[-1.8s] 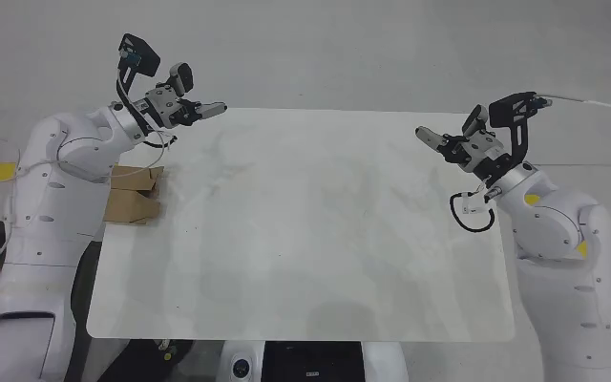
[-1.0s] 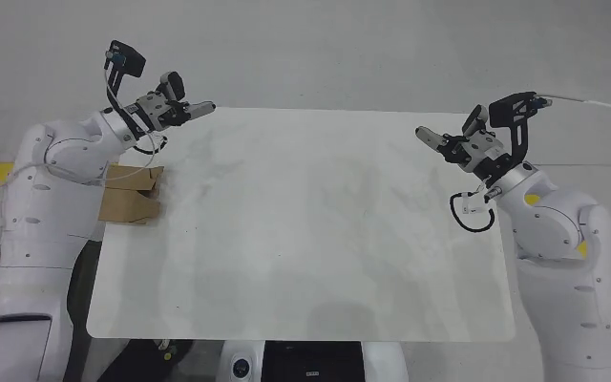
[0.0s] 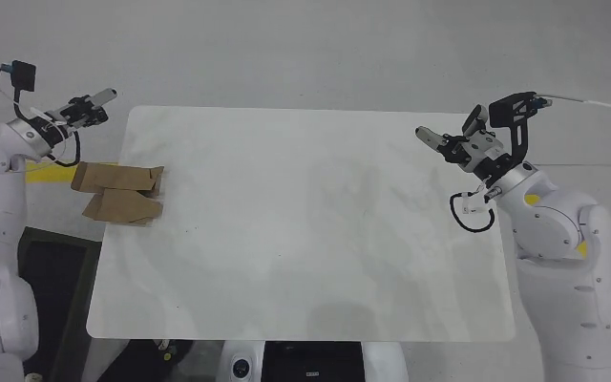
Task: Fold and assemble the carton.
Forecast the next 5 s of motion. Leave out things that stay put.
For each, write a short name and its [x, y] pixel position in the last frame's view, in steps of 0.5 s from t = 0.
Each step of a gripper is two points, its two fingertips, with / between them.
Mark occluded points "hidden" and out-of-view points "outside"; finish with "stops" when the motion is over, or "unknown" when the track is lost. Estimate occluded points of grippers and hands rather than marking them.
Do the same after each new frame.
brown cardboard carton: [121, 192] [121, 192] [121, 192] [123, 173] [125, 150] [136, 120] [189, 79] [251, 92] [272, 132] [288, 155] [296, 171]
robot's left gripper: [101, 108]/[113, 92] [70, 134]/[88, 108] [64, 176]/[88, 142] [75, 191]/[95, 159] [88, 152]/[88, 152] [80, 84]/[80, 83] [147, 27]/[147, 27] [223, 38]/[223, 38] [256, 83]/[256, 83] [280, 105]/[280, 105] [287, 117]/[287, 117]
robot's right gripper: [415, 132]/[465, 111] [415, 132]/[465, 111] [415, 132]/[465, 111] [415, 132]/[465, 111] [415, 132]/[465, 111] [415, 132]/[465, 111] [415, 132]/[465, 111] [415, 132]/[465, 111] [415, 132]/[465, 111] [415, 132]/[465, 111] [373, 158]/[403, 137]

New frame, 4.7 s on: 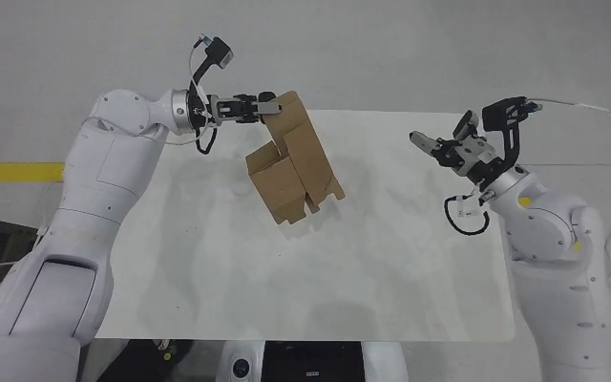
brown cardboard carton: [294, 162] [297, 176] [301, 190] [303, 200] [301, 202] [305, 188] [318, 152] [331, 127] [334, 121] [329, 124] [322, 132]
robot's left gripper: [282, 108]/[282, 108] [289, 120]/[289, 120] [297, 134]/[297, 134] [301, 144]/[301, 144] [302, 147]/[302, 147] [300, 141]/[300, 141] [283, 127]/[275, 127] [287, 136]/[282, 134] [296, 142]/[291, 136] [295, 135]/[295, 135] [284, 135]/[284, 134]
robot's right gripper: [409, 137]/[456, 116] [355, 171]/[375, 151] [334, 194]/[332, 171] [324, 193]/[317, 170] [304, 189]/[303, 184] [302, 188]/[302, 188] [327, 135]/[327, 135] [348, 105]/[348, 105] [347, 103]/[347, 103] [346, 104]/[346, 104] [371, 122]/[364, 120]

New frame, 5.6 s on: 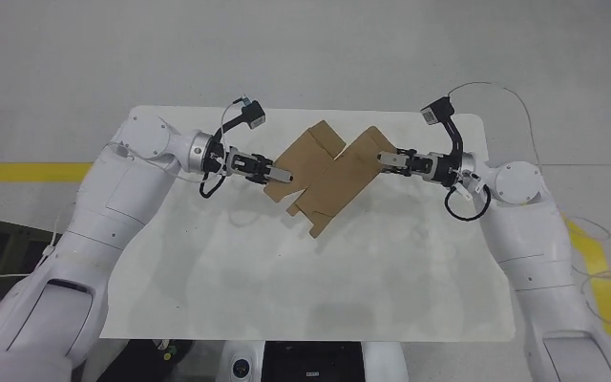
brown cardboard carton: [327, 175] [325, 194] [322, 196] [322, 193] [324, 187] [323, 171] [322, 158] [318, 158] [312, 160] stops
robot's left gripper: [293, 179]/[293, 179] [293, 195]/[293, 195] [292, 196]/[293, 196] [290, 193]/[290, 193] [286, 190]/[289, 188] [276, 177]/[276, 164] [273, 169]/[269, 151] [271, 159]/[262, 139] [270, 153]/[261, 125] [271, 153]/[267, 129] [276, 152]/[277, 139]
robot's right gripper: [381, 157]/[372, 156] [371, 177]/[363, 173] [359, 180]/[355, 177] [355, 180]/[354, 179] [359, 175]/[359, 175] [357, 165]/[357, 165] [356, 152]/[356, 152] [349, 158]/[349, 158] [344, 158]/[344, 158] stops

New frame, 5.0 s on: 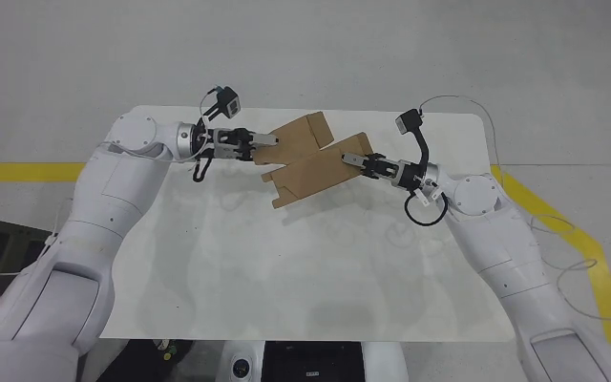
brown cardboard carton: [309, 159] [309, 159] [305, 159] [296, 161] [301, 171] [304, 180] [304, 183] [305, 184] [309, 183] [314, 181] [319, 178]
robot's left gripper: [276, 152]/[277, 139] [279, 150]/[280, 147] [279, 148]/[279, 148] [281, 148]/[281, 148] [286, 161]/[286, 161] [289, 172]/[289, 172] [290, 177]/[290, 177] [289, 177]/[289, 177] [289, 177]/[289, 177] [288, 178]/[290, 178] [283, 179]/[278, 172]
robot's right gripper: [342, 156]/[342, 156] [342, 158]/[342, 158] [345, 156]/[345, 157] [369, 158]/[365, 150] [336, 174]/[331, 169] [329, 169]/[327, 167] [317, 172]/[316, 170] [312, 171]/[310, 171] [306, 175]/[305, 175] [308, 174]/[308, 174] [314, 169]/[314, 169]

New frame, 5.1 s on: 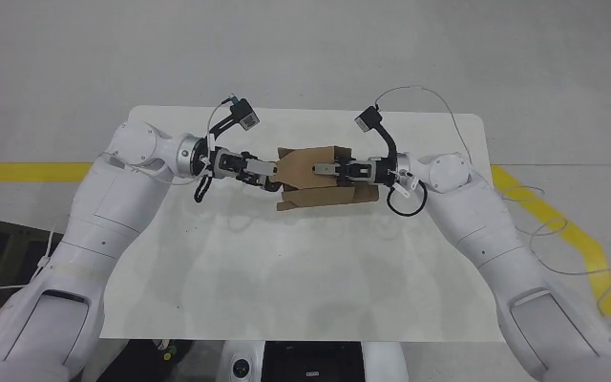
brown cardboard carton: [320, 178] [311, 182] [302, 187] [304, 187] [311, 185] [305, 197] [299, 209] [312, 182] [314, 164] [308, 153] [301, 143]
robot's left gripper: [283, 179]/[275, 170] [285, 176]/[267, 161] [288, 176]/[279, 175] [284, 171]/[274, 170] [281, 171]/[274, 169] [280, 168]/[274, 166] [283, 172]/[276, 170] [279, 167]/[273, 164] [282, 171]/[275, 169] [286, 177]/[277, 176] [288, 181]/[281, 181]
robot's right gripper: [313, 169]/[313, 169] [300, 174]/[300, 174] [291, 178]/[291, 178] [295, 172]/[295, 172] [304, 178]/[304, 178] [298, 194]/[298, 194] [290, 200]/[290, 199] [310, 171]/[310, 171] [310, 150]/[310, 150] [308, 138]/[308, 138] [298, 137]/[298, 137]

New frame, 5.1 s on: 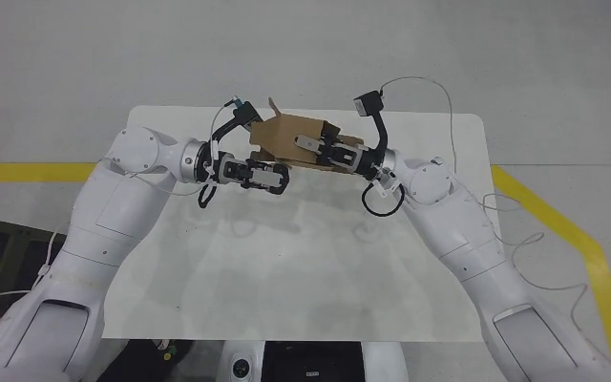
brown cardboard carton: [300, 140] [306, 142] [312, 143] [324, 153] [330, 164] [321, 166] [318, 161] [321, 152] [325, 142] [319, 153] [314, 161]
robot's left gripper: [288, 181]/[281, 181] [286, 177]/[280, 177] [286, 176]/[280, 177] [273, 155]/[267, 154] [270, 151]/[278, 157] [273, 154]/[283, 166] [272, 155]/[281, 165] [273, 155]/[283, 166] [273, 157]/[284, 168] stops
robot's right gripper: [295, 139]/[295, 139] [291, 149]/[291, 149] [293, 146]/[293, 146] [322, 146]/[322, 146] [336, 159]/[336, 159] [318, 161]/[318, 161] [305, 173]/[305, 173] [301, 178]/[300, 178] [321, 144]/[321, 144] [316, 147]/[316, 147] [306, 165]/[305, 165]

